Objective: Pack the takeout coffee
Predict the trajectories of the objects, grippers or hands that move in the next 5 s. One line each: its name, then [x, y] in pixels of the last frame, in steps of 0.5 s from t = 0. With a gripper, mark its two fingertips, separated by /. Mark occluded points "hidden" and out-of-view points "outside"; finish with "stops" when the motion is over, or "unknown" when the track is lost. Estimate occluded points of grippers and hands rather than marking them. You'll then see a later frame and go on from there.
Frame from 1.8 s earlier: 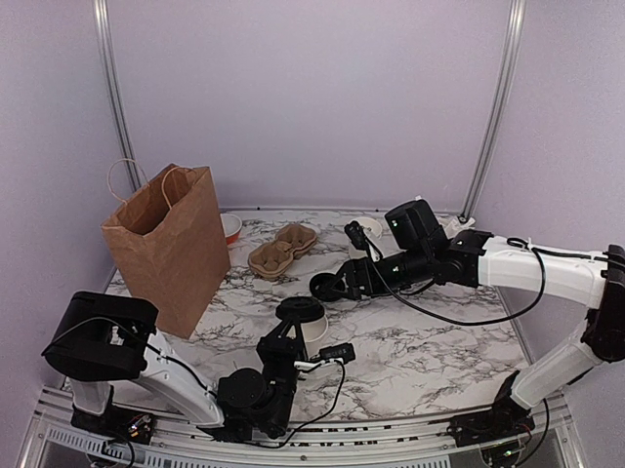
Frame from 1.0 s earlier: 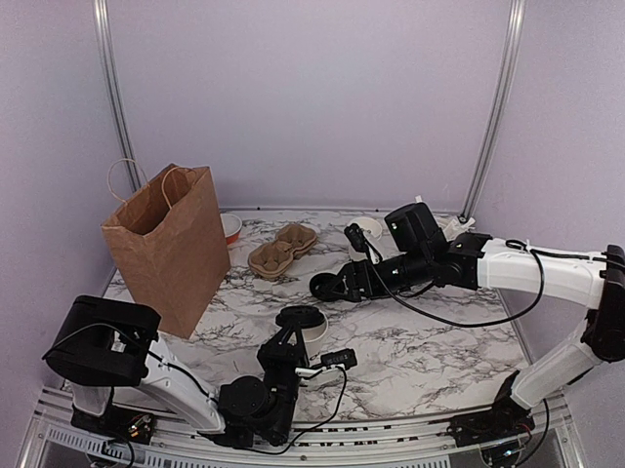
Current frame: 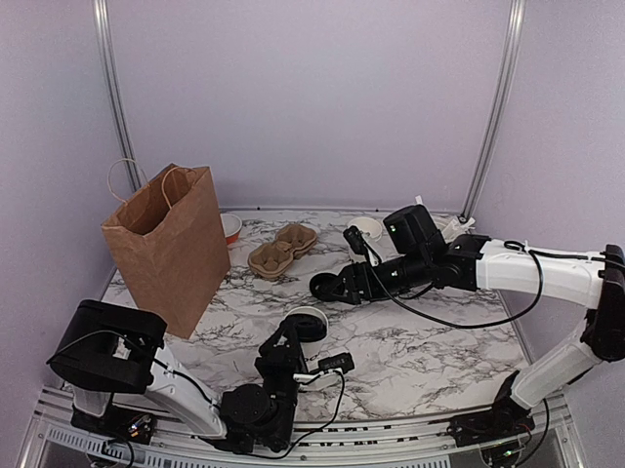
black plastic cup lid: [304, 329] [302, 328] [303, 328] [305, 327] [306, 360] [308, 395] [309, 401] [309, 401] [320, 403] [321, 338] [310, 275]
robot's left gripper: [290, 325]/[294, 338] [277, 321]/[288, 338] [276, 319]/[289, 339] [287, 319]/[302, 343] [289, 326]/[305, 354] [276, 313]/[301, 342] [229, 292]/[264, 300] [229, 294]/[260, 294] [232, 295]/[262, 293] [249, 291]/[275, 288] [273, 243]/[288, 249]
robot's right gripper: [326, 295]/[346, 294] [325, 297]/[345, 295] [324, 298]/[345, 296] [324, 297]/[345, 296] [323, 297]/[344, 296] [328, 310]/[349, 305] [330, 394]/[350, 380] [314, 398]/[330, 390] [331, 399]/[335, 397] [338, 357]/[340, 357] [307, 277]/[307, 278]

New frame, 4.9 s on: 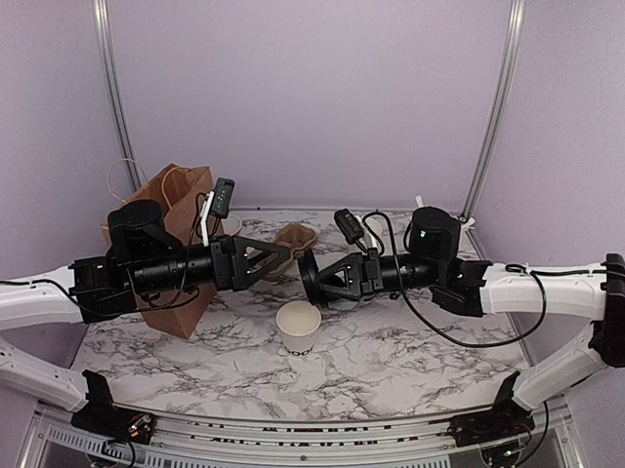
black plastic cup lid: [311, 278] [307, 259] [305, 246] [304, 243] [303, 242] [302, 246] [295, 273] [294, 299] [296, 313] stops
robot's left gripper: [271, 249]/[288, 252] [279, 234]/[291, 243] [288, 236]/[300, 245] [297, 241]/[308, 249] [298, 241]/[308, 247] [293, 248]/[307, 252] [277, 264]/[302, 266] [276, 299]/[305, 306] [277, 305]/[306, 315] [281, 302]/[310, 314] [283, 302]/[312, 317]
robot's right gripper: [310, 282]/[310, 283] [300, 261]/[299, 263] [298, 251]/[298, 253] [297, 248]/[296, 250] [296, 247]/[295, 250] [302, 249]/[304, 255] [336, 242]/[348, 245] [354, 259]/[377, 257] [357, 269]/[382, 265] [359, 269]/[384, 264] [369, 264]/[394, 260]

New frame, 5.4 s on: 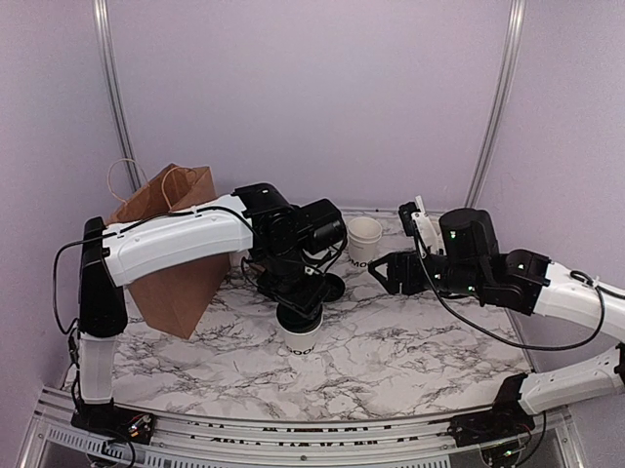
robot's left gripper: [284, 302]/[312, 317] [284, 305]/[313, 321] [285, 306]/[318, 324] [284, 301]/[322, 322] [266, 291]/[308, 307] [260, 301]/[300, 307] [266, 303]/[304, 308] [267, 305]/[304, 309] [266, 309]/[303, 311] [267, 310]/[303, 312] [258, 291]/[295, 289]
robot's right gripper: [371, 267]/[396, 262] [372, 271]/[397, 267] [374, 271]/[398, 267] [372, 274]/[396, 269] [350, 296]/[373, 290] [332, 306]/[354, 303] [327, 308]/[348, 307] [321, 313]/[342, 312] [318, 319]/[340, 318] [317, 318]/[339, 316] [314, 310]/[337, 307]

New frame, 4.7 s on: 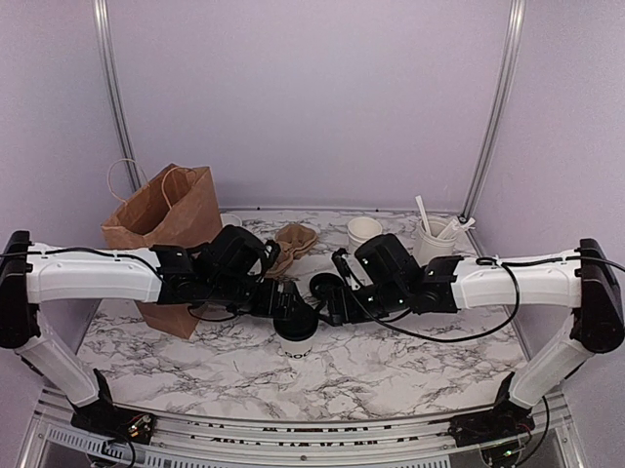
robot's left gripper: [267, 305]/[303, 307] [244, 298]/[278, 293] [241, 314]/[274, 310] [244, 318]/[277, 314] [247, 320]/[279, 315] [248, 308]/[282, 307] [253, 302]/[288, 302] [264, 315]/[299, 317] stops
robot's right gripper: [315, 314]/[338, 312] [305, 301]/[329, 298] [304, 313]/[325, 308] [304, 314]/[325, 309] [304, 315]/[325, 311] [305, 313]/[326, 309] [306, 303]/[327, 300] [322, 307]/[339, 306] [320, 313]/[337, 311] stops

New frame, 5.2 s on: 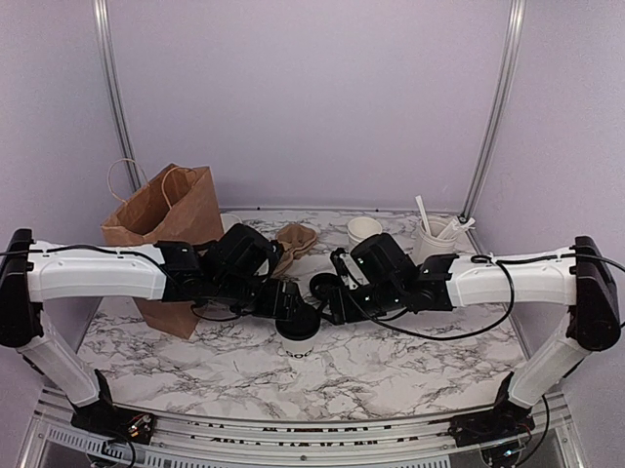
black plastic cup lid: [298, 321] [298, 321] [298, 321] [301, 321] [305, 320] [309, 320] stops
white paper coffee cup: [298, 331] [298, 331] [298, 331] [301, 330] [305, 330] [308, 331] stops
robot's left gripper: [269, 305]/[304, 308] [248, 304]/[281, 304] [244, 325]/[276, 324] [249, 327]/[281, 327] [254, 325]/[285, 324] [257, 325]/[288, 322] [260, 312]/[294, 313] [254, 313]/[287, 314] [253, 320]/[284, 320] [257, 323]/[287, 323] [258, 324]/[288, 325]
robot's right gripper: [319, 312]/[337, 310] [315, 302]/[333, 298] [307, 312]/[325, 305] [307, 313]/[325, 306] [308, 314]/[326, 308] [310, 315]/[328, 310] [315, 310]/[335, 305] [318, 306]/[334, 302] [336, 308]/[346, 307] [331, 313]/[340, 312] [331, 315]/[340, 314]

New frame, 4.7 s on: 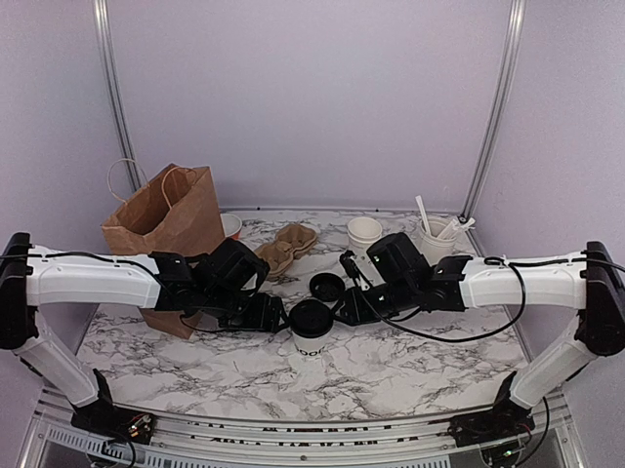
robot's left gripper: [258, 325]/[288, 325] [258, 323]/[288, 323] [258, 322]/[288, 321] [261, 322]/[291, 322] [263, 325]/[292, 323] [265, 321]/[294, 319] [270, 311]/[300, 311] [265, 311]/[296, 311] [266, 332]/[297, 334] [271, 335]/[302, 334] [272, 338]/[302, 337]
robot's right gripper: [331, 315]/[340, 314] [331, 314]/[340, 314] [331, 314]/[340, 314] [330, 315]/[339, 314] [328, 315]/[337, 314] [331, 315]/[339, 315] [331, 303]/[340, 304] [335, 305]/[344, 304] [336, 303]/[347, 301] [335, 303]/[344, 302] [331, 308]/[340, 307]

